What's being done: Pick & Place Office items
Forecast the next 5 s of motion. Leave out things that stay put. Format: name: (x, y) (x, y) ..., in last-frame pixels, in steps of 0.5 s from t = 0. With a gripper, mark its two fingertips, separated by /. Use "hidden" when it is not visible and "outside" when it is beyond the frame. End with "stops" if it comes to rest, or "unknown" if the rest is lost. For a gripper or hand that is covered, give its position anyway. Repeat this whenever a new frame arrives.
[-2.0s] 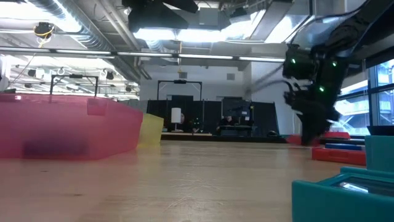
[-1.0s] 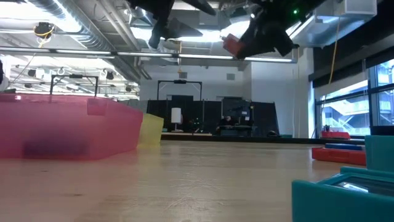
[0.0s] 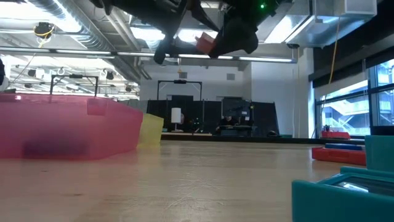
small red box: (207, 44) (208, 46) (200, 49) (177, 61) (133, 91) hidden hidden hidden hidden hidden hidden
robot's left gripper: (206, 52)/(219, 32) (208, 49)/(215, 39) (207, 49)/(213, 39) (175, 58)/(182, 53) (133, 93)/(141, 92) (133, 118)/(141, 119) (132, 119)/(140, 120) (135, 108)/(147, 109) (147, 87)/(158, 84) (152, 81)/(163, 78) (153, 78)/(163, 76)
robot's right gripper: (211, 56)/(212, 48) (209, 58)/(210, 50) (209, 59)/(210, 51) (238, 81)/(238, 73) (241, 86)/(241, 79) (240, 85)/(240, 79) (254, 90)/(253, 83) (294, 95)/(291, 90) (346, 126)/(349, 117) (346, 131)/(354, 123) (343, 134)/(361, 136)

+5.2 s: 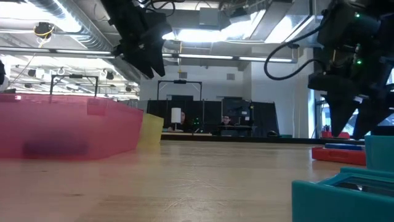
flat blue case: (344, 147) (342, 147) (341, 147) (305, 130) (250, 73) (235, 45) (234, 43) (231, 42) (230, 41) (230, 43) (187, 48)
robot's left gripper: (153, 77)/(163, 76) (153, 77)/(164, 76) (154, 77)/(164, 75) (161, 68)/(171, 67) (184, 59)/(196, 45) (207, 37)/(218, 16) (219, 39)/(230, 19) (221, 48)/(231, 30) (225, 40)/(228, 33) (225, 40)/(228, 34) (210, 63)/(214, 58)
robot's right gripper: (336, 136)/(356, 139) (329, 143)/(349, 145) (326, 153)/(342, 153) (301, 142)/(310, 144) (239, 73)/(241, 73) (231, 42)/(233, 42) (229, 46)/(231, 45) (225, 44)/(228, 43) (225, 44)/(228, 43) (224, 46)/(228, 46) (268, 70)/(266, 75)

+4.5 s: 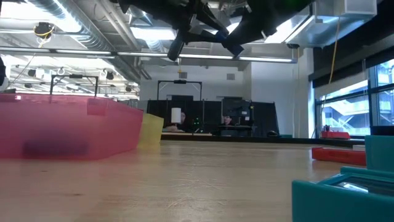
flat blue case: (230, 43) (187, 48) (144, 54) (87, 73) (40, 97) hidden hidden hidden hidden hidden hidden
white eraser: (366, 148) (366, 148) (366, 148) (366, 148) (366, 148) (366, 148) (366, 148) hidden hidden hidden (257, 73)
robot's left gripper: (225, 40)/(228, 34) (210, 63)/(214, 58) (171, 53)/(175, 46) (86, 68)/(91, 65) (28, 109)/(32, 109) (23, 112)/(34, 112) (53, 95)/(65, 92) (124, 47)/(135, 36) (160, 23)/(171, 11) (164, 50)/(179, 40) (203, 65)/(220, 47)
robot's right gripper: (224, 46)/(228, 46) (268, 70)/(266, 75) (285, 79)/(282, 82) (284, 79)/(283, 82) (315, 95)/(312, 100) (336, 119)/(334, 119) (352, 135)/(370, 131) (357, 157)/(375, 155) (351, 152)/(354, 149) (295, 112)/(296, 109) (247, 66)/(248, 64)

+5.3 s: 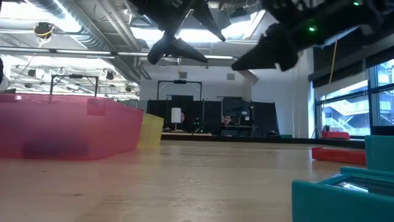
white eraser: (246, 72) (222, 68) (219, 65) (181, 68) (143, 70) (106, 73) hidden hidden hidden hidden hidden
robot's left gripper: (208, 61)/(224, 41) (207, 64)/(223, 45) (210, 61)/(219, 51) (213, 58)/(218, 52) (192, 65)/(196, 61) (110, 71)/(114, 69) (81, 98)/(85, 99) (70, 119)/(73, 121) (76, 111)/(84, 115) (129, 76)/(141, 73) (141, 73)/(153, 68)
robot's right gripper: (234, 67)/(236, 65) (206, 64)/(211, 59) (204, 60)/(209, 55) (202, 61)/(208, 54) (232, 87)/(237, 82) (247, 101)/(253, 95) (247, 100)/(253, 96) (251, 101)/(257, 97) (263, 109)/(264, 106) (294, 128)/(297, 125) (317, 131)/(322, 132)

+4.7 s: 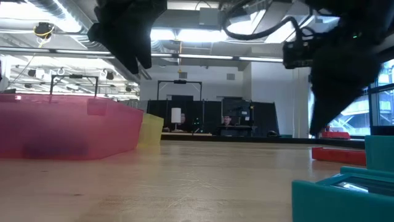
long red box: (341, 156) (341, 156) (342, 156) (334, 148) (300, 107) (259, 60) (243, 40) (243, 38) (240, 42) (225, 52) (171, 70)
robot's left gripper: (137, 74)/(149, 69) (143, 72)/(155, 66) (143, 72)/(155, 66) (152, 69)/(165, 64) (195, 46)/(210, 32) (218, 46)/(234, 26) (224, 43)/(240, 24) (229, 38)/(234, 31) (227, 39)/(233, 33) (221, 44)/(227, 38) (165, 69)/(170, 66)
robot's right gripper: (311, 133)/(312, 131) (316, 137)/(324, 137) (324, 161)/(329, 154) (321, 157)/(322, 153) (259, 75)/(260, 76) (231, 38)/(232, 39) (230, 36)/(231, 33) (230, 36)/(231, 32) (230, 37)/(231, 35) (254, 47)/(249, 50) (324, 75)/(310, 76)

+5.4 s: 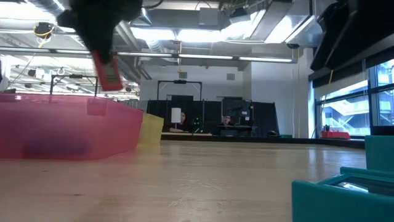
robot's left gripper: (103, 64)/(107, 63) (74, 100)/(78, 102) (86, 111)/(90, 112) (74, 113)/(86, 115) (112, 82)/(125, 78) (187, 19)/(199, 4) (203, 4)/outside (221, 20)/(234, 8) (234, 8)/outside (245, 10)/outside (263, 7)/outside
robot's right gripper: (329, 67)/(314, 69) (326, 65)/(312, 67) (336, 64)/(320, 69) outside outside outside outside outside outside (390, 121)/(374, 119) outside

